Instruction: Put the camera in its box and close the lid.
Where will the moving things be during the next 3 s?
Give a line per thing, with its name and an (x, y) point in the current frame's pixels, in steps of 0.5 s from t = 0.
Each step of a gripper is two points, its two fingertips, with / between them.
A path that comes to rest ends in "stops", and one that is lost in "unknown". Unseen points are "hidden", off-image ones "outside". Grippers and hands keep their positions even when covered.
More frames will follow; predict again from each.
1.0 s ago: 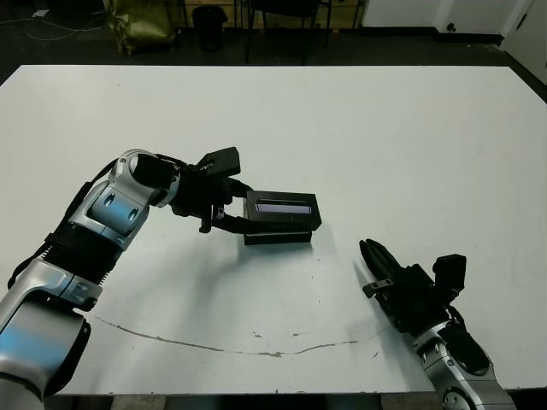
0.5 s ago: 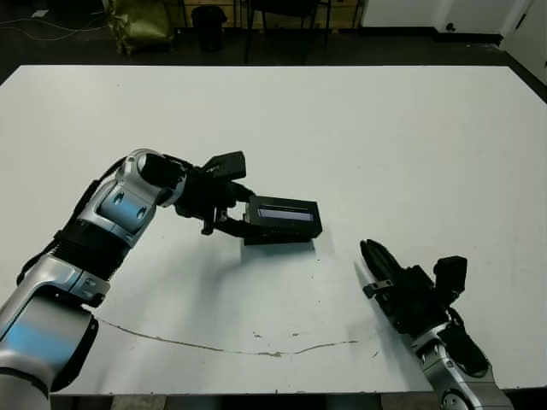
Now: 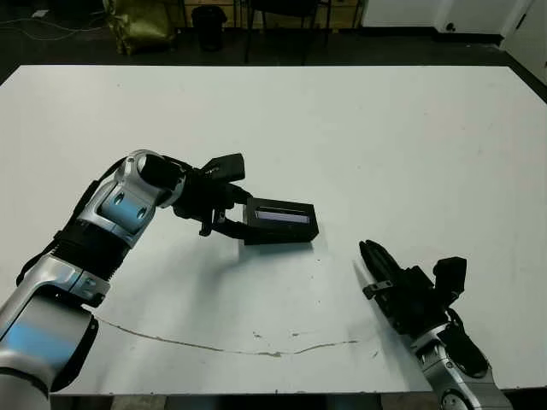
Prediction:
left gripper: (276, 237)/(271, 208) (274, 238)/(269, 210) (268, 241)/(263, 211) (261, 244)/(257, 209) (251, 243)/(247, 202) (236, 223)/(215, 180) (220, 202)/(184, 158)

